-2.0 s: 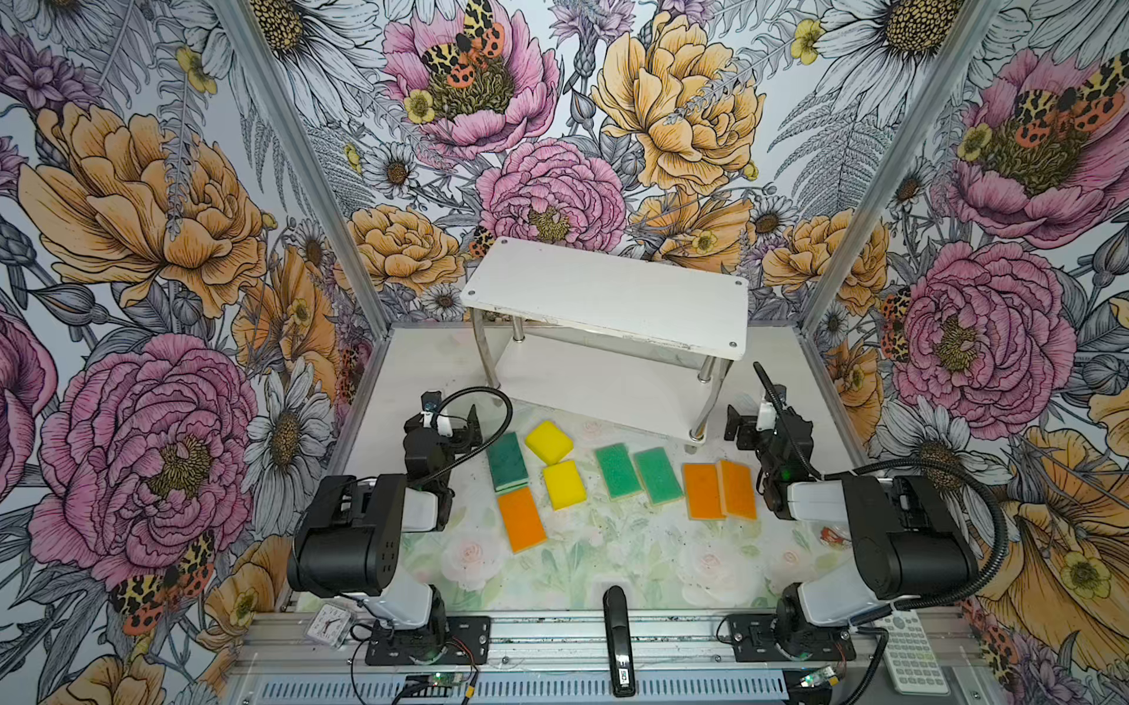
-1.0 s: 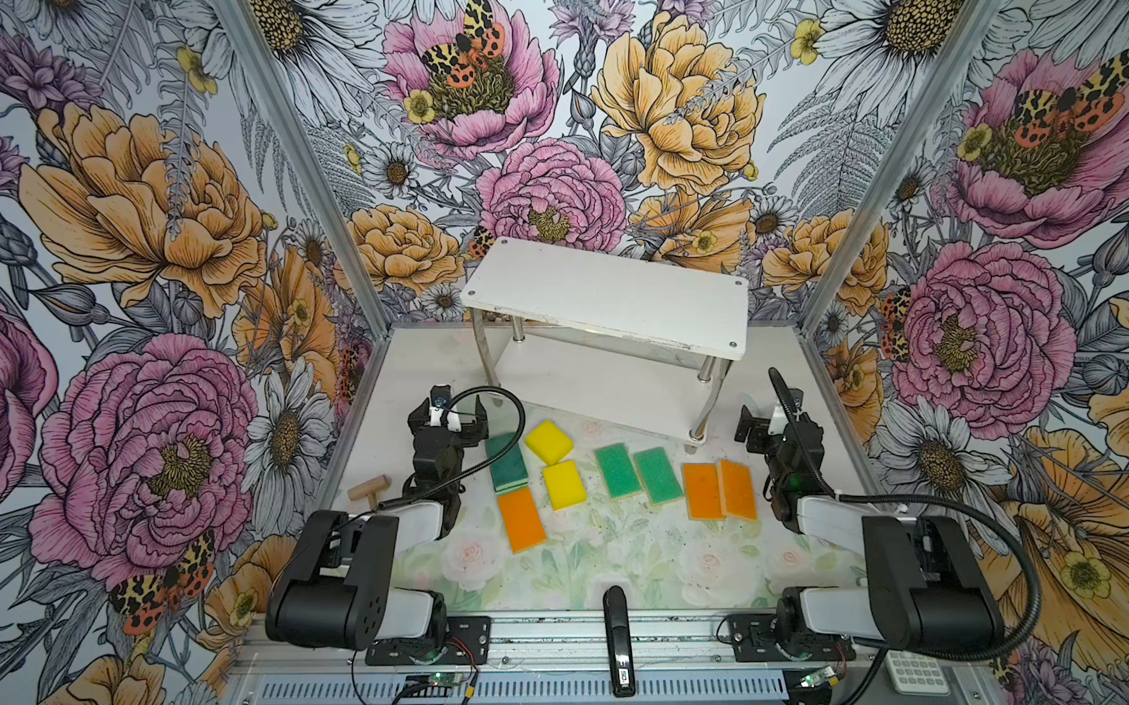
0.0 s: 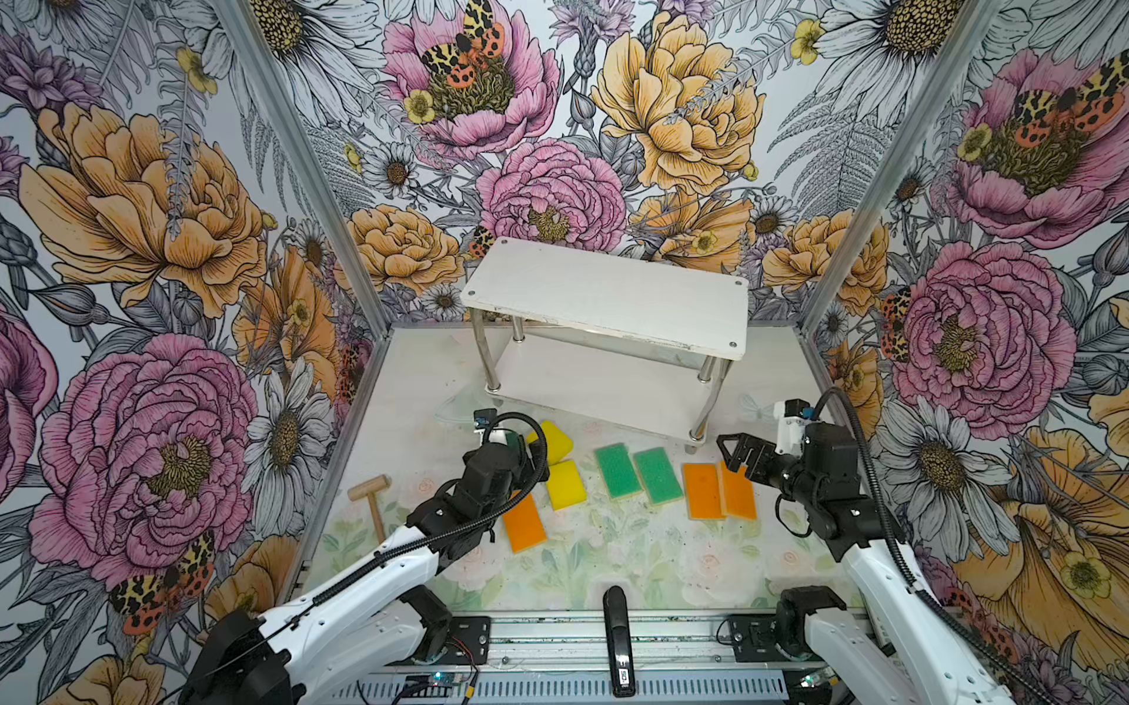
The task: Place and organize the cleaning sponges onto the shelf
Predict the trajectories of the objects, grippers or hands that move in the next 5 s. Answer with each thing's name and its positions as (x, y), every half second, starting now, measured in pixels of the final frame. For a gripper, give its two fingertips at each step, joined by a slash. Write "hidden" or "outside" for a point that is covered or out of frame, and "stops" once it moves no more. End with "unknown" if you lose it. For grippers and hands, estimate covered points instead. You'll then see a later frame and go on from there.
robot's left gripper: (499, 447)/(544, 442) (544, 453)/(589, 445) (590, 458)/(636, 450) (599, 473)/(645, 467) (596, 480)/(641, 474) (598, 483)/(639, 477) stops
robot's right gripper: (718, 439)/(755, 451) (708, 463)/(743, 474) (708, 464)/(745, 475) (711, 468)/(749, 479) stops

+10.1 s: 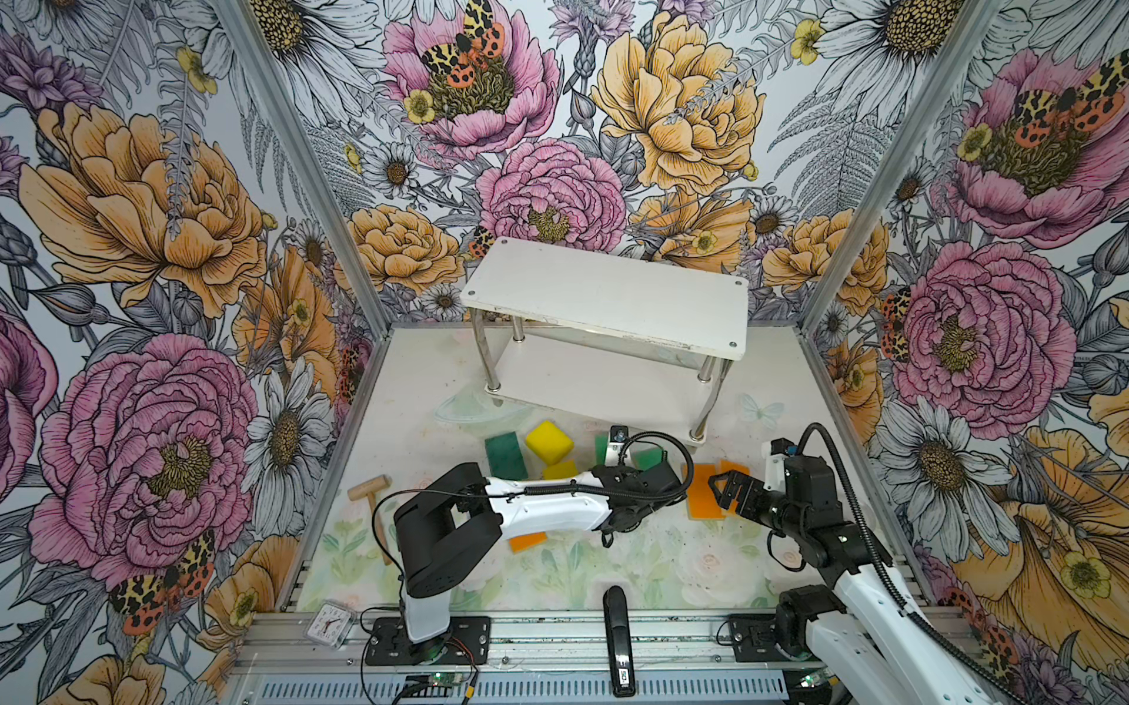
green sponge: (612, 456) (620, 428) (628, 410) (640, 406) (654, 395) stops
robot's left gripper: (599, 476)/(627, 478) (611, 445)/(640, 450) (616, 431)/(643, 437) (633, 417)/(660, 424) (643, 407)/(669, 414) (646, 400)/(672, 407) (642, 407)/(668, 414) stops

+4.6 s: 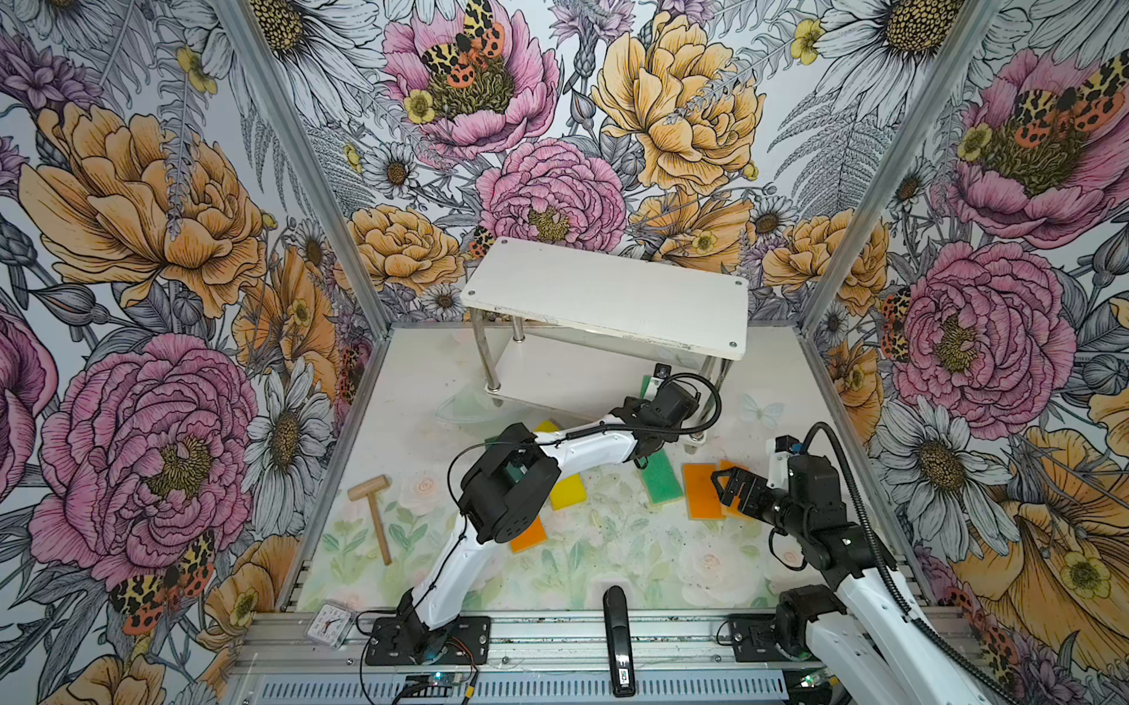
green sponge: (656, 476) (656, 476) (656, 476) (656, 476) (656, 476) (654, 476) (642, 477) (637, 476) stops
robot's left gripper: (637, 406)/(671, 414) (633, 404)/(668, 413) (634, 412)/(674, 424) (616, 447)/(662, 449) (625, 475)/(670, 474) (611, 486)/(655, 487) (585, 485)/(627, 488) (602, 487)/(647, 486) stops

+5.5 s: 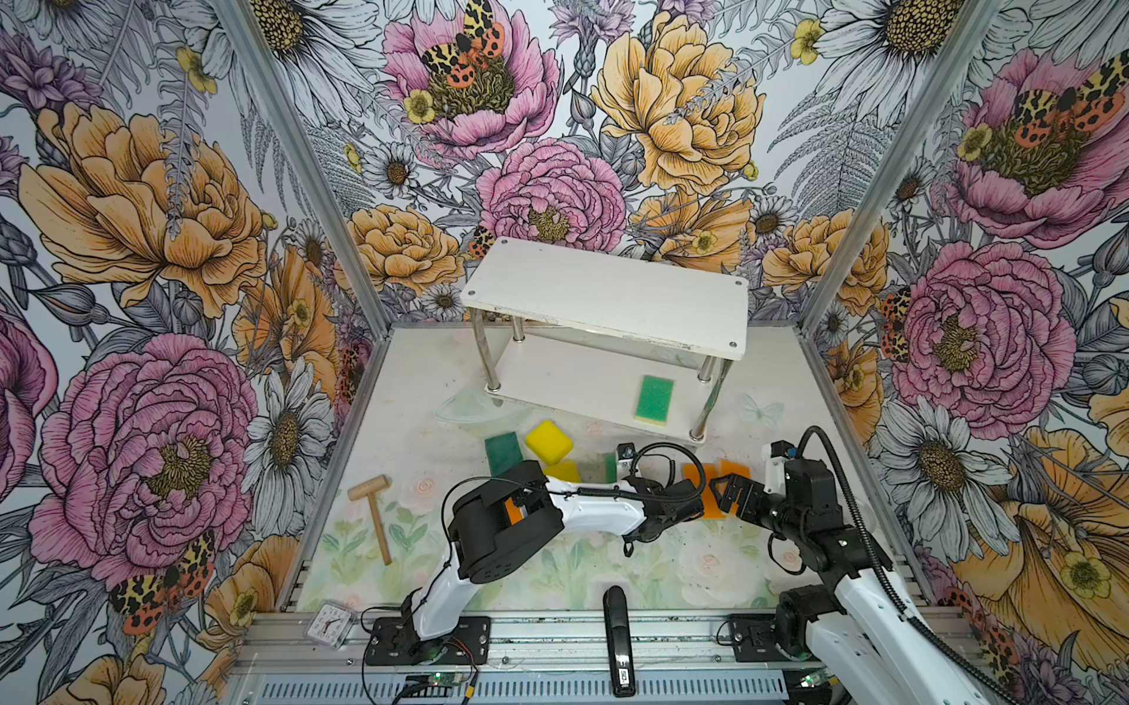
green sponge: (626, 476) (623, 474) (617, 455) (601, 428) (603, 405) (618, 391) stops
robot's left gripper: (606, 495)/(639, 492) (606, 490)/(630, 491) (596, 475)/(624, 477) (572, 438)/(602, 440) (581, 409)/(611, 413) (596, 402)/(624, 406) stops

